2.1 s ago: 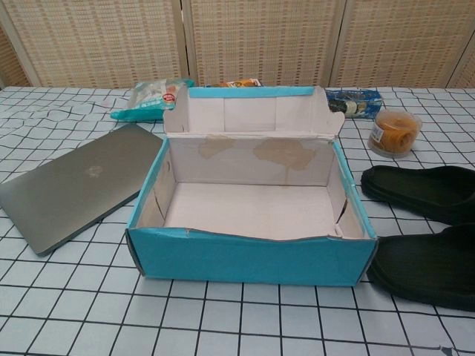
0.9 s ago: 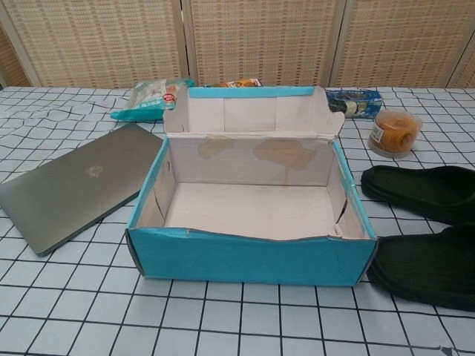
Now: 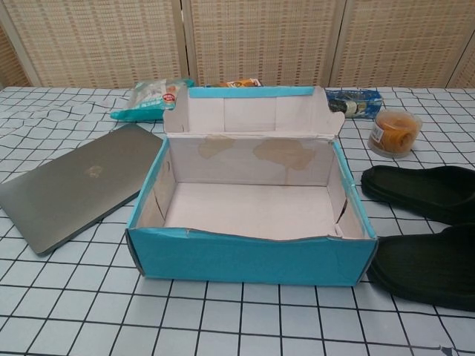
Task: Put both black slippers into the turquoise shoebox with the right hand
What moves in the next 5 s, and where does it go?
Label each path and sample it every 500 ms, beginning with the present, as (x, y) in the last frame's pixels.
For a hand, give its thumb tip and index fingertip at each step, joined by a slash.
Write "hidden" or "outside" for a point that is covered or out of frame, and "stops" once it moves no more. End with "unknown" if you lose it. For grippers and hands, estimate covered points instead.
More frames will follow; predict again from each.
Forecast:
black slipper: (469, 267) (469, 267) (472, 249) (474, 152) (342, 141) (254, 169) (249, 196) (257, 205) (255, 203) (254, 214) (254, 214)
turquoise shoebox: (252, 194) (252, 194) (252, 194) (252, 194) (252, 194) (252, 194) (259, 195) (265, 194) (261, 192) stops
five-fingered robot hand: outside outside outside outside (364, 179)/(318, 95) (296, 201)/(263, 124) (286, 225)/(255, 156) (298, 230)/(262, 167) (302, 207)/(269, 138) (356, 192)/(329, 113) (474, 204)/(450, 133)

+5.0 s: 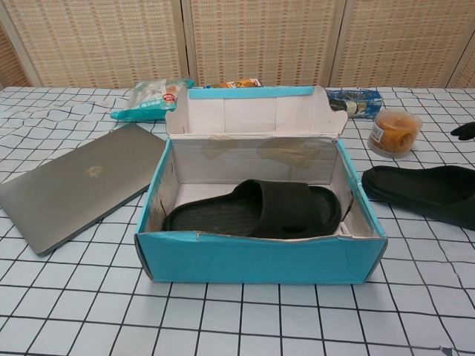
black slipper: (254, 214) (254, 214) (254, 214) (254, 214) (254, 214) (254, 214) (254, 214) (255, 213) (268, 191) stops
black slipper: (445, 195) (445, 195) (445, 195) (455, 158) (393, 94) (278, 98) (249, 144) (251, 172) (267, 165) (270, 152) (265, 145)
turquoise shoebox: (259, 194) (259, 194) (259, 194) (259, 194) (259, 194) (259, 194) (258, 194) (257, 192) (271, 175) stops
five-fingered robot hand: (474, 204)/(450, 133) (474, 223)/(454, 159) (474, 224)/(451, 169) outside outside (316, 145)/(289, 52) (287, 176)/(250, 102) (285, 203)/(247, 138) (304, 193)/(271, 132) (303, 187)/(273, 115) (297, 178)/(274, 99)

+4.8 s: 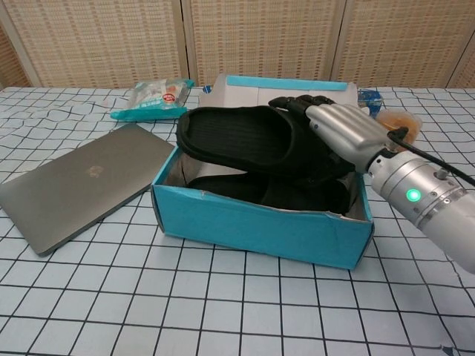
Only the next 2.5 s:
black slipper: (268, 194) (268, 194) (268, 194) (279, 193) (293, 189) (295, 187)
black slipper: (266, 143) (264, 147) (268, 149) (278, 158) (293, 158) (296, 152)
turquoise shoebox: (269, 177) (269, 177) (269, 177) (282, 174) (299, 170) (301, 170)
five-fingered robot hand: (295, 183)/(269, 103) (301, 170)/(281, 93) (263, 149)/(245, 115) (247, 157)/(230, 149) (256, 160)/(242, 155) (325, 122)/(304, 101)

